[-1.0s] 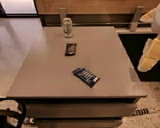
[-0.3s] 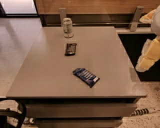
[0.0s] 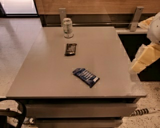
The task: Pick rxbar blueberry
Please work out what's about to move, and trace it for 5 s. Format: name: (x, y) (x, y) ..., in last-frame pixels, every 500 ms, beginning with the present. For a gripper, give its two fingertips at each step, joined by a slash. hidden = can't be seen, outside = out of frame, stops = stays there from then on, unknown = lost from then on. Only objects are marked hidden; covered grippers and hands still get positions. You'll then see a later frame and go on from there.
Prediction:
robot gripper: (130, 72)/(138, 24) (117, 76)/(131, 32) (103, 80)/(119, 43) (100, 83)/(116, 48) (96, 86)/(113, 52) (90, 89)/(109, 57) (83, 93)/(103, 63) (79, 90)/(95, 67) (79, 83)/(86, 72) (82, 79)/(88, 69) (81, 78)/(87, 69)

